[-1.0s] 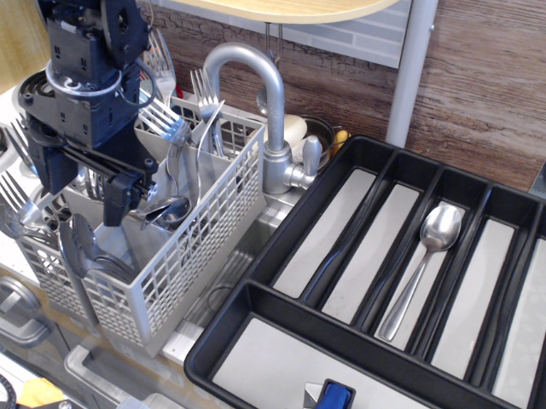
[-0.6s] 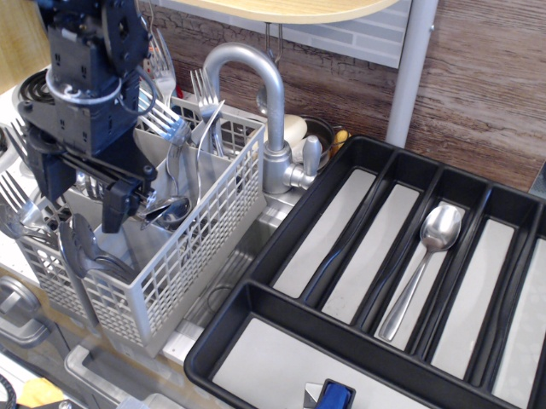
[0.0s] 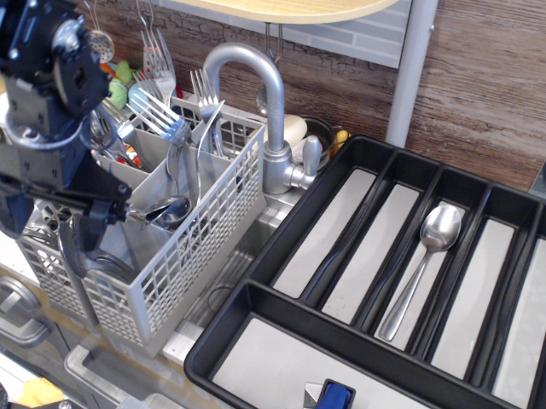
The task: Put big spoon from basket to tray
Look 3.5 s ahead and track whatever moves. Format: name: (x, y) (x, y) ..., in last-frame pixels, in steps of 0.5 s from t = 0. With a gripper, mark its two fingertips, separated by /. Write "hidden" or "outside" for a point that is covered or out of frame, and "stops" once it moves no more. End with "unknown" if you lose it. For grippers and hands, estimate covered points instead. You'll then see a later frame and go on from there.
big silver spoon: (104, 274) (104, 264) (103, 214) (102, 164) (150, 114) (280, 138) (351, 196) (374, 228)
black robot gripper: (15, 237)/(87, 251) (9, 260)/(74, 271) (26, 197)/(69, 205) (43, 134)/(64, 140) (92, 44)/(103, 49) (232, 66)/(248, 71) (315, 153)/(331, 157) (345, 182)/(359, 187)

